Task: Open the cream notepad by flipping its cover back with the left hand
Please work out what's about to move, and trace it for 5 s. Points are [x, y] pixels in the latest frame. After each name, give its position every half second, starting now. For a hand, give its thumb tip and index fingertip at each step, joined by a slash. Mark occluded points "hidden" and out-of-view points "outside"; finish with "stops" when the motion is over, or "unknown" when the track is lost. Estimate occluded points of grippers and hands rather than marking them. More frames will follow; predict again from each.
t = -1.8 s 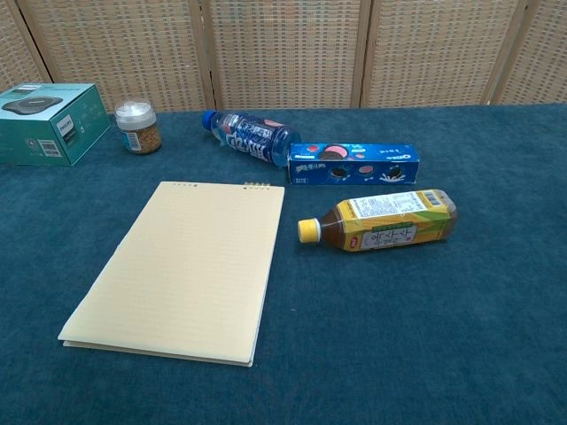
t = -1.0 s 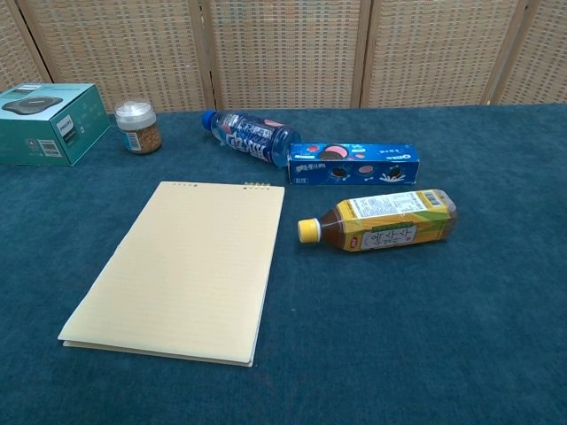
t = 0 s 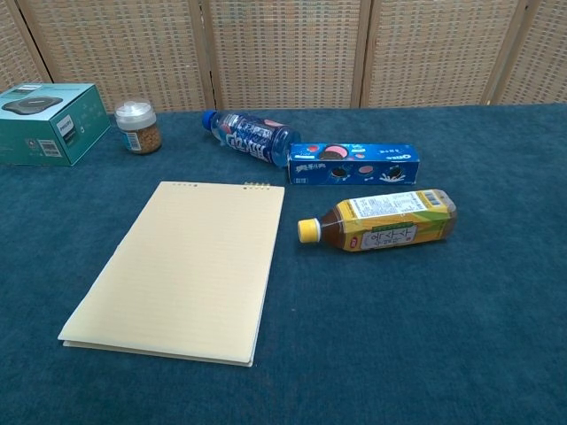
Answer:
cream spiral notepad: [186, 272] [186, 272] [186, 272] [186, 272] [186, 272] [186, 272] [189, 269] [194, 262] [199, 250] [205, 239] [206, 234]
left robot hand: outside [58, 300]/[113, 213] [76, 317]/[132, 232] [100, 340]/[156, 256] [118, 349]/[173, 266] [133, 353]/[187, 272] [142, 349]/[194, 272] [151, 341]/[200, 270] [157, 320]/[203, 256] [163, 297]/[206, 241] [167, 273]/[208, 220]

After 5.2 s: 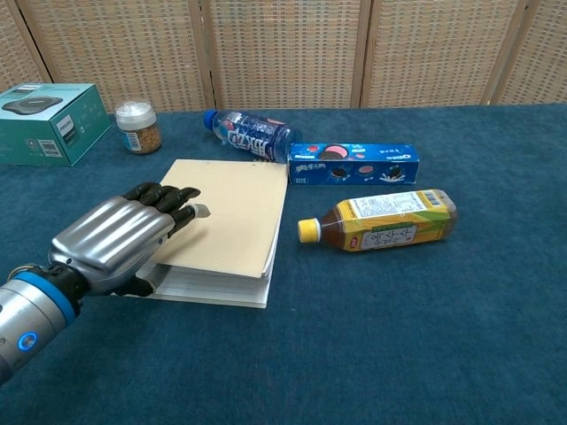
cream spiral notepad: [206, 233] [206, 232] [206, 230] [203, 228] [188, 235] [158, 255] [122, 286] [87, 320] [51, 345] [66, 311] [98, 279]
left robot hand: [168, 265]/[209, 213] [172, 248]/[213, 193] [173, 226]/[212, 171] [167, 199]/[187, 179] [147, 190]/[167, 171] [114, 212]/[140, 190] [72, 264]/[112, 229] [23, 317]/[68, 270] [0, 350]/[20, 294] [19, 257]/[49, 218] [77, 164]/[104, 137]

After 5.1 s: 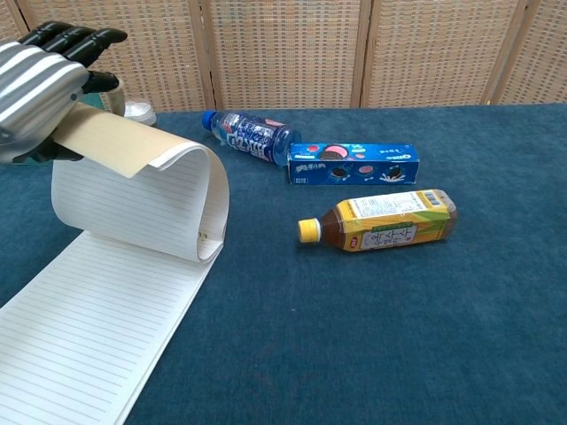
cream spiral notepad: [106, 270] [120, 252] [127, 245] [129, 241] [132, 236] [136, 234] [140, 238] stops
left robot hand: [92, 140]/[119, 115] [143, 112]/[160, 90] [159, 104]/[174, 85] [166, 103]/[178, 83] [169, 98]/[179, 78] [169, 99]/[178, 71] [166, 107]/[176, 60] [168, 108]/[179, 43] [101, 174]/[123, 79] [4, 260]/[41, 151] outside

